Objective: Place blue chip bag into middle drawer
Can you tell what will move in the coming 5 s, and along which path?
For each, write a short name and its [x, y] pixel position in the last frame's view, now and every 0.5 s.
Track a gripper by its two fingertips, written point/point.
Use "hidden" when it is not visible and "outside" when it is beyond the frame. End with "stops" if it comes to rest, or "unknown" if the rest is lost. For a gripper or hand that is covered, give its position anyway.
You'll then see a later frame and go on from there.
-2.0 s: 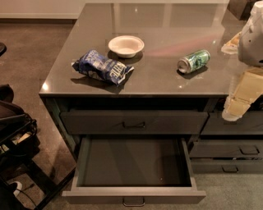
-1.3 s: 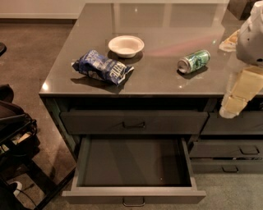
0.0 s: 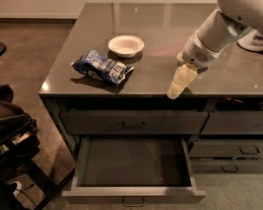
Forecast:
blue chip bag: [102, 68] [102, 68] [102, 68] [102, 68] [102, 68] [102, 68] [102, 68] [102, 68] [103, 68] [100, 65] [97, 65]
robot gripper: [171, 96]/[178, 57] [164, 88]/[174, 48] [151, 82]/[162, 41] [136, 78]/[146, 39] [132, 79]/[142, 40] [129, 80]/[139, 43] [116, 82]/[128, 48] [110, 85]/[120, 49] [106, 87]/[115, 54] [105, 82]/[112, 57] [105, 78]/[109, 62]

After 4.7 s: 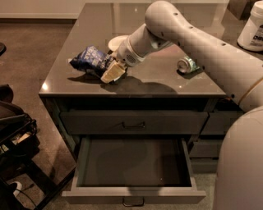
blue chip bag: [99, 65] [97, 65] [96, 64] [97, 66] [96, 70] [102, 86] [105, 92] [107, 98] [120, 117] [134, 143] [146, 151]
robot gripper: [104, 80]/[111, 59] [105, 76]/[109, 64] [105, 75]/[108, 66] [107, 76]/[109, 67] [108, 82]/[110, 72] [115, 100]/[117, 89] [117, 107]/[120, 96] [119, 113]/[122, 102] [130, 135]/[133, 123] [140, 159]/[144, 151] [150, 166]/[154, 159]

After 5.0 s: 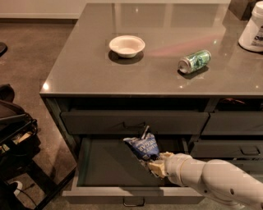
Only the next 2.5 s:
blue chip bag: [146, 151] [145, 151] [144, 153] [143, 155] [142, 156] [142, 158]
robot gripper: [150, 166]/[154, 159] [148, 165]/[153, 159] [146, 166]/[151, 160] [145, 166]/[149, 162] stops

